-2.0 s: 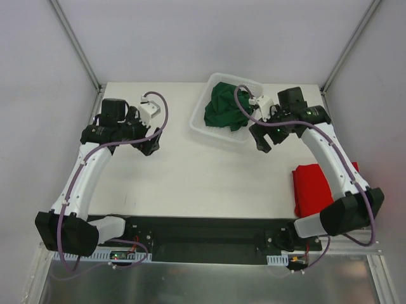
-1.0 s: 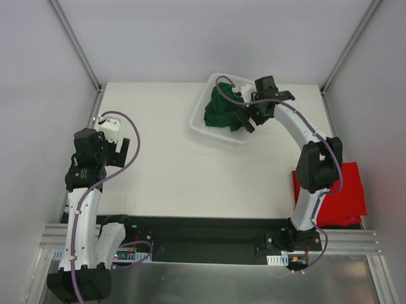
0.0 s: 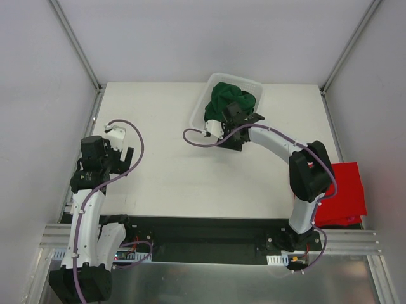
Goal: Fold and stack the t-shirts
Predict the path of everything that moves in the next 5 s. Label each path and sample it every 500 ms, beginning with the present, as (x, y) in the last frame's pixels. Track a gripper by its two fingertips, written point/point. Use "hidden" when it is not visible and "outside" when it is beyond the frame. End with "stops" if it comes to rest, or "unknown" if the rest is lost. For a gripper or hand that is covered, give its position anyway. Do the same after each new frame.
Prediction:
white plastic basket: (226, 108) (227, 108) (208, 120) (199, 128) (191, 137) stops
green t-shirt: (228, 107) (231, 106) (212, 116) (204, 125) (196, 135) (195, 135) (195, 135) (198, 131) (223, 130) (250, 130) (250, 134)
robot's left gripper: (101, 155)/(125, 162) (102, 159)/(126, 165) (102, 161)/(126, 168) (102, 162)/(126, 169) (107, 162)/(130, 170) (120, 149)/(142, 156) (129, 155)/(148, 162) (127, 158)/(146, 167) (128, 158)/(147, 166) (128, 156)/(147, 165) (128, 151)/(148, 160)
robot's right gripper: (234, 147)/(236, 135) (228, 141)/(229, 138) (200, 151)/(202, 148) (184, 173)/(192, 157) (206, 147)/(216, 130) (210, 140)/(220, 122) (198, 147)/(202, 134) (206, 114)/(206, 114) (297, 71)/(298, 70) (268, 95)/(268, 95) (259, 101)/(259, 101)

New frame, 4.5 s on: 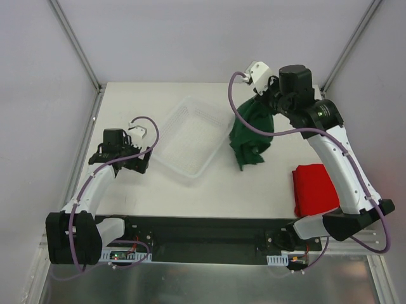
white plastic basket: (190, 137) (190, 137) (190, 137) (188, 136) (166, 129) (140, 121) (120, 113) (123, 108) (123, 103) (115, 101) (106, 99)
green t-shirt: (252, 130) (250, 135) (251, 143) (250, 147) (249, 149) (248, 150) stops
robot's left gripper: (128, 156)/(147, 165) (129, 149)/(149, 158) (143, 133)/(161, 143) (150, 135)/(152, 135) (102, 131)/(104, 132) (87, 125)/(89, 125) (71, 120)/(95, 127) (125, 130)/(143, 142) (131, 129)/(133, 130) (120, 123)/(122, 123) (119, 120)/(121, 121)
robot's right gripper: (267, 96)/(267, 95) (259, 101)/(260, 101) (263, 112)/(263, 112) (263, 121)/(264, 120) (263, 124)/(263, 124) (263, 128)/(263, 128) (264, 132)/(264, 132) (263, 133)/(263, 132) (263, 134)/(263, 134) (264, 137)/(264, 137) (264, 137)/(264, 137)

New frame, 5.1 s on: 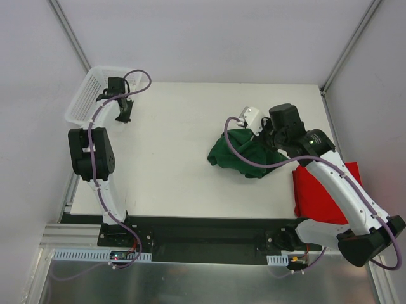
green t-shirt: (247, 153) (247, 153) (247, 153) (247, 153) (245, 155) (244, 157) (244, 159) (244, 159) (244, 159) (244, 159) (239, 156)
robot's left gripper: (120, 121)/(122, 121) (126, 121)/(128, 121) (125, 120)/(127, 121) (110, 124)/(131, 129) (136, 126)/(155, 138) (172, 134)/(183, 152) (188, 129)/(198, 147) (204, 131)/(215, 146) (209, 141)/(209, 142) (208, 137)/(212, 143) (213, 146)/(214, 146)
robot's right gripper: (264, 137)/(264, 137) (263, 138)/(263, 137) (263, 138)/(263, 138) (263, 139)/(263, 139) (260, 141)/(261, 141) (257, 143)/(267, 128) (273, 155)/(288, 137) (275, 164)/(291, 148) stops

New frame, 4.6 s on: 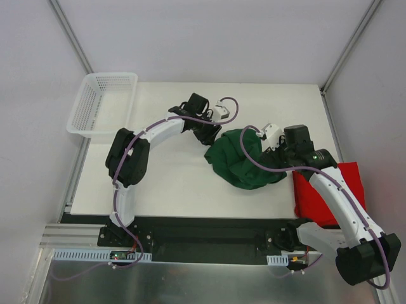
green t-shirt: (244, 159) (237, 155) (215, 136) (202, 139) (199, 144) stops
robot's left gripper: (210, 138)/(214, 143) (211, 145)/(211, 145) (208, 91)/(208, 92) (206, 81)/(219, 107) (158, 103)/(174, 119) (159, 130)/(175, 137) (139, 127)/(158, 133) (137, 134)/(156, 141) (138, 135)/(157, 142) (141, 135)/(159, 142) (141, 137)/(159, 144)
robot's right gripper: (273, 166)/(289, 151) (273, 166)/(290, 150) (272, 167)/(288, 151) (271, 165)/(287, 150) (269, 165)/(285, 150) (236, 134)/(250, 118) (219, 147)/(229, 132) (207, 142)/(217, 126) (211, 149)/(219, 135) (220, 128)/(220, 127) (217, 134)/(221, 128)

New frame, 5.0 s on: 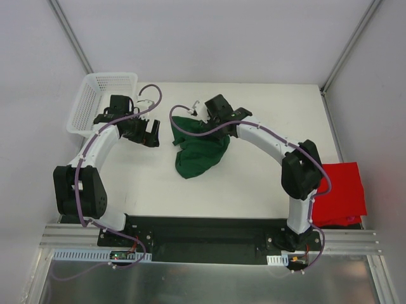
green t-shirt: (200, 144) (200, 144) (228, 129) (267, 125) (255, 112) (214, 81) (284, 88) (284, 92) (222, 106) (235, 118) (274, 141)
robot's left gripper: (141, 137)/(159, 144) (141, 141)/(159, 147) (142, 141)/(159, 147) (142, 139)/(160, 145) (143, 140)/(161, 145) (143, 141)/(161, 146) (144, 140)/(161, 146) (144, 140)/(162, 146) (145, 140)/(162, 146) (145, 142)/(162, 148) (150, 143)/(167, 149)
robot's right gripper: (218, 133)/(221, 128) (216, 138)/(217, 138) (240, 80)/(241, 79) (285, 51)/(285, 50) (257, 31)/(257, 31) outside outside (311, 5)/(312, 4) (233, 7)/(233, 6) (297, 24)/(298, 23) (301, 60)/(324, 38)

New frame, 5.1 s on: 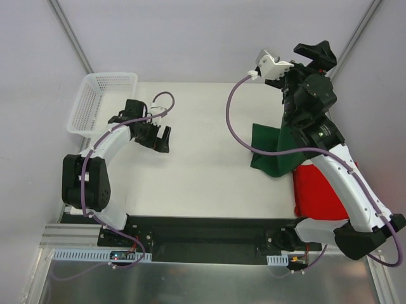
green t-shirt: (285, 147) (237, 116) (188, 84) (207, 106) (239, 139) (248, 144) (248, 145) (248, 145) (248, 145) (238, 143) (220, 139)
robot's left gripper: (152, 143)/(169, 150) (151, 144)/(168, 150) (128, 146)/(147, 147) (130, 147)/(149, 148) (129, 144)/(148, 146) (129, 144)/(148, 146) (157, 140)/(174, 147) (183, 116)/(198, 127) (199, 134)/(212, 145) (205, 136)/(205, 137) (187, 107)/(187, 107)
robot's right gripper: (301, 63)/(324, 41) (250, 56)/(250, 55) (198, 23)/(199, 22) (244, 42)/(258, 21) (272, 56)/(285, 28) (253, 137)/(262, 116) (260, 139)/(273, 121) (264, 140)/(281, 128) (267, 143)/(281, 133) (270, 145)/(277, 140) (264, 146)/(280, 135)

